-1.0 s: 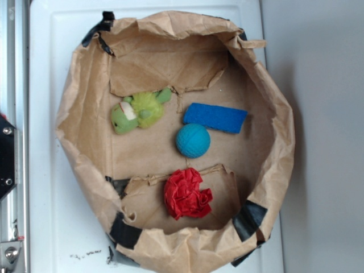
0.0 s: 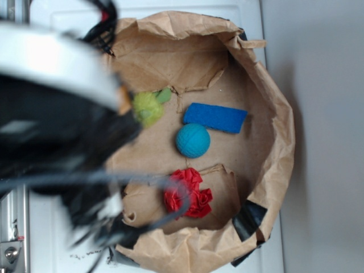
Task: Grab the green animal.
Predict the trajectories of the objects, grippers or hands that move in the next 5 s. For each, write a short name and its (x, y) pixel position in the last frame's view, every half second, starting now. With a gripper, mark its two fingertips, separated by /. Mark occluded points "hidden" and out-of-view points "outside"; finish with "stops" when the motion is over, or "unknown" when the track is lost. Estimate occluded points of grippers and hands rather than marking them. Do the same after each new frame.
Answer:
green plush animal: (140, 111) (140, 111) hidden hidden (136, 110) (136, 116) (136, 125) (141, 121) stops
robot's right gripper: (82, 112)/(102, 197) (103, 95)/(127, 174) (129, 87)/(150, 153) (137, 82)/(155, 135) (131, 98)/(149, 146) (126, 115)/(138, 143) (123, 116)/(131, 135) (119, 93)/(127, 110) (165, 70)/(177, 94) (171, 82)/(188, 131) (153, 87)/(163, 140)

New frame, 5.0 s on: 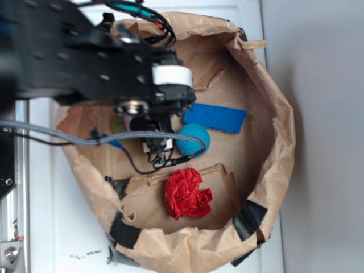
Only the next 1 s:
green plush animal: (141, 121) (142, 130) (143, 139)
teal rubber ball: (193, 140) (200, 142) (207, 144)
robot's right gripper: (153, 87)/(163, 140) (149, 106)/(156, 154) (153, 126)/(157, 158)

